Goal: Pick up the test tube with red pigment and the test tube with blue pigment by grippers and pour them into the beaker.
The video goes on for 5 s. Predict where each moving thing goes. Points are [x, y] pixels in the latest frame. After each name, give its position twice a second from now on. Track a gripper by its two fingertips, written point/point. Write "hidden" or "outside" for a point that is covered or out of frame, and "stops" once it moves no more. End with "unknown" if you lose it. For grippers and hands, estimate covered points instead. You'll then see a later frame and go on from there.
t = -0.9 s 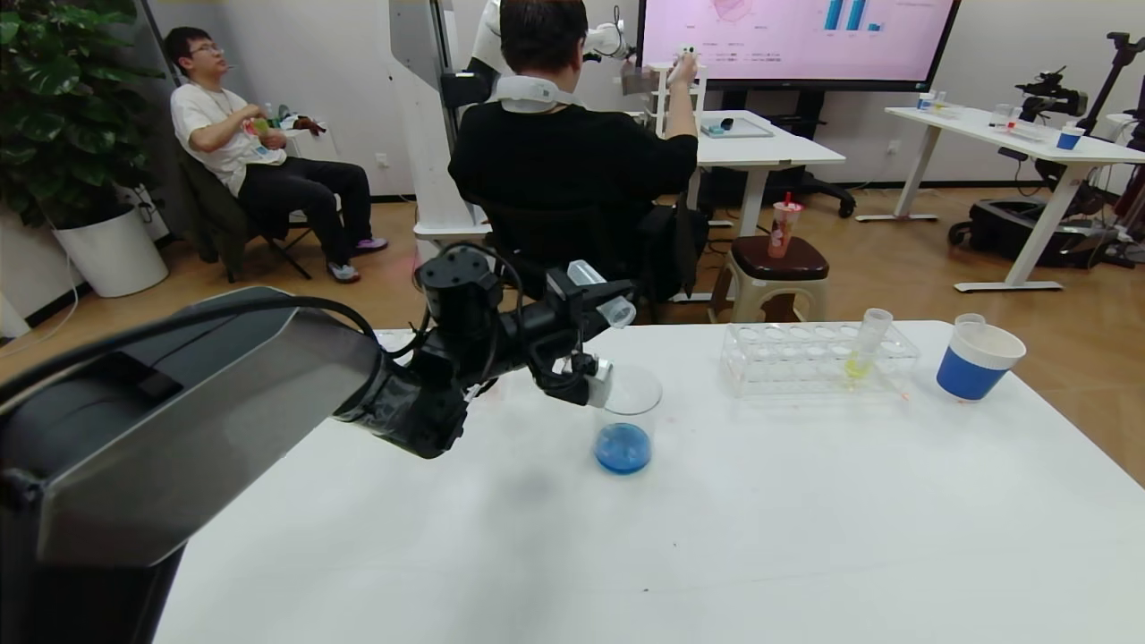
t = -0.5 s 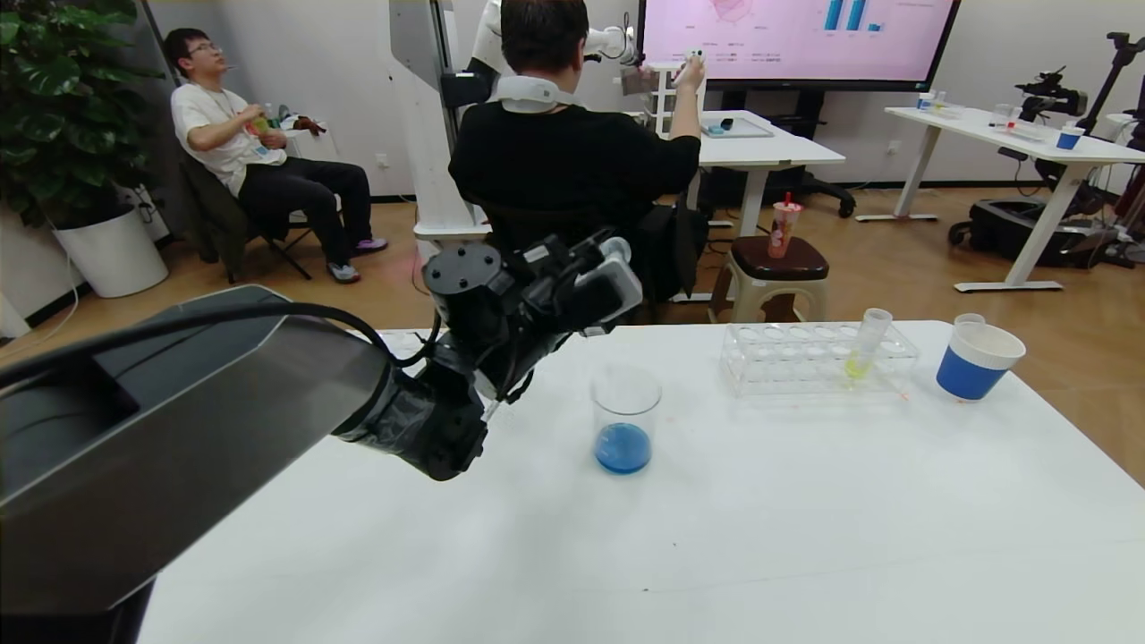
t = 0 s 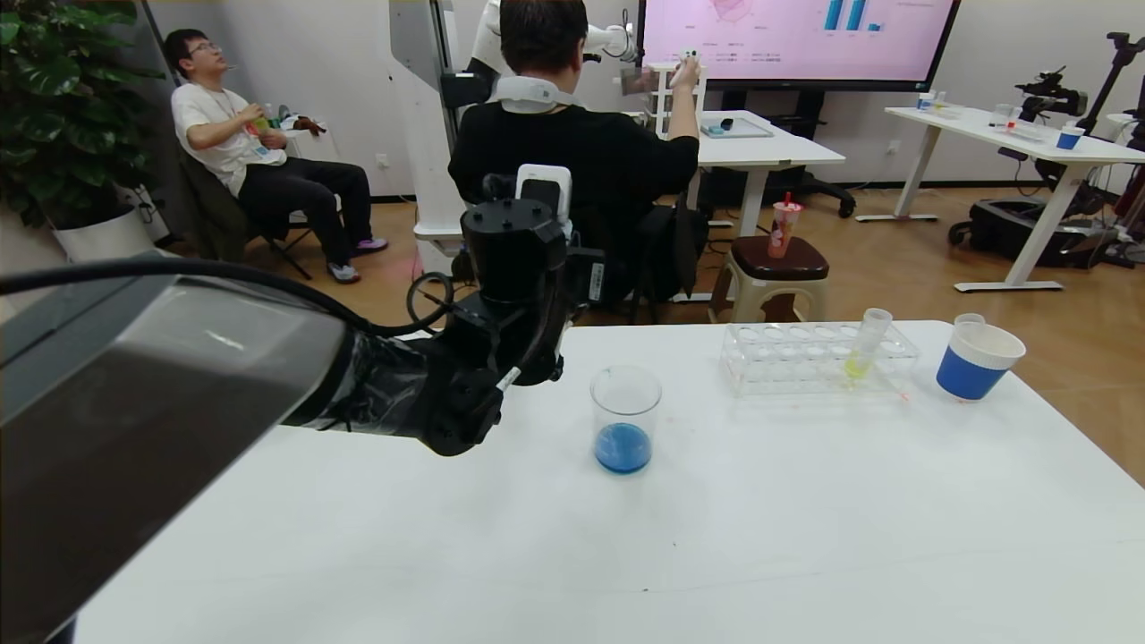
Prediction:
clear plastic test tube: hidden [530, 284] [363, 289] [198, 291] [194, 294] [237, 326] [252, 347] hidden hidden hidden [258, 361]
robot's left gripper: [552, 234]/[575, 236] [518, 254]/[541, 251] [351, 257]/[374, 254] [172, 265]/[197, 260] [184, 266]/[207, 261] [230, 299]/[250, 294] [244, 325]/[263, 321] [218, 331]/[287, 315] [229, 304]/[303, 288] [310, 241]/[390, 239] [192, 189]/[309, 199]

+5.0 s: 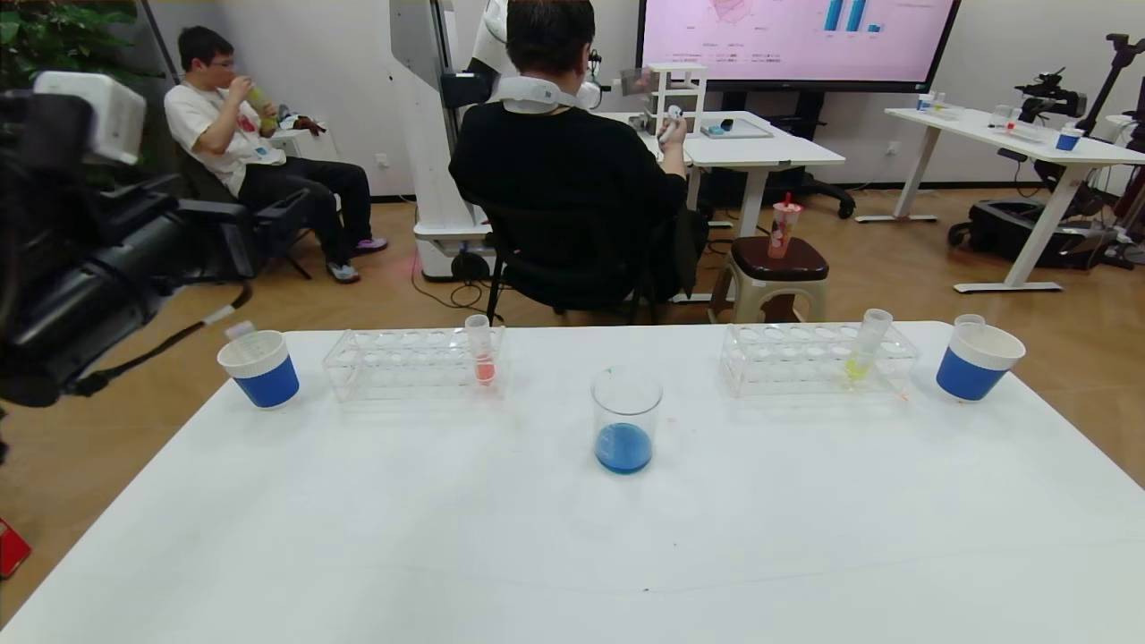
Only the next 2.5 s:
robot's left gripper: [192, 189]/[309, 199] outside/[52, 233] outside outside outside outside

